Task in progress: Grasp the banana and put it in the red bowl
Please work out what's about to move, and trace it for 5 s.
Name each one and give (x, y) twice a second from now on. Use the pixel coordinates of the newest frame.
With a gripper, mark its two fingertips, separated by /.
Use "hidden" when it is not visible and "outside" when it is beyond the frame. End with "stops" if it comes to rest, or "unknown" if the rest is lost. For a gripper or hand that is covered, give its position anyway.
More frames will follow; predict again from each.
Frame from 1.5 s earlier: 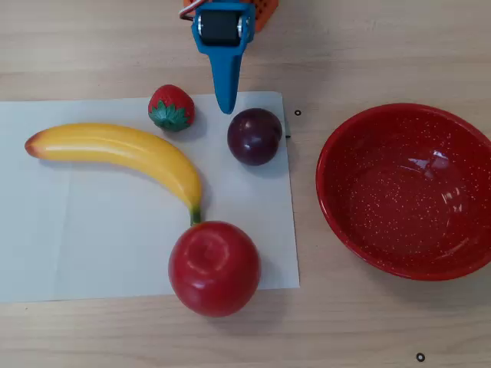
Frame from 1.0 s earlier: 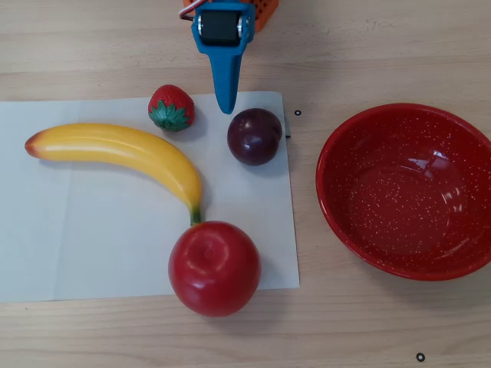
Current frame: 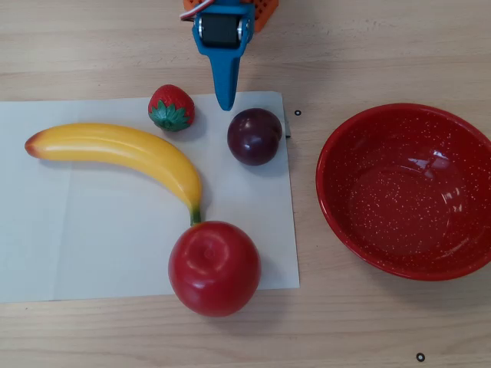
blue robot gripper: (226, 110)/(226, 105) (200, 73)/(203, 70) (174, 37)/(179, 35) (137, 51)/(145, 47) (120, 96)/(135, 66) (112, 129)/(135, 75) (105, 157)/(135, 82) (101, 180)/(133, 96) (113, 195)/(139, 114) (122, 197)/(143, 124) (125, 183)/(136, 132)

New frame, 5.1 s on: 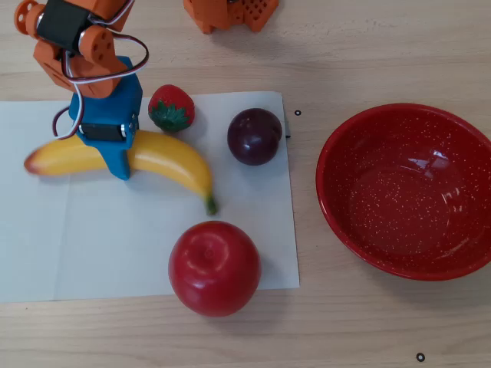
yellow banana: (126, 154) (120, 144) (113, 133) (163, 116) (296, 86) (381, 90) (395, 143) (409, 196) stops
blue robot gripper: (125, 179)/(134, 134) (117, 171)/(128, 125) (110, 162)/(121, 115) (159, 147)/(163, 100) (293, 122)/(277, 75) (385, 117)/(351, 72) (415, 141)/(364, 101) (446, 166)/(378, 130) (372, 99)/(345, 82) (301, 47)/(299, 43) (259, 50)/(258, 46)

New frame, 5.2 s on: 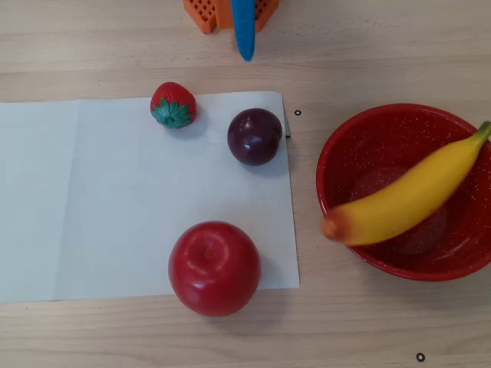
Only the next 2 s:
blue robot gripper: (248, 61)/(247, 56) (236, 117)/(236, 110) (234, 115)/(234, 110) (232, 114)/(232, 109) (231, 113)/(231, 108)

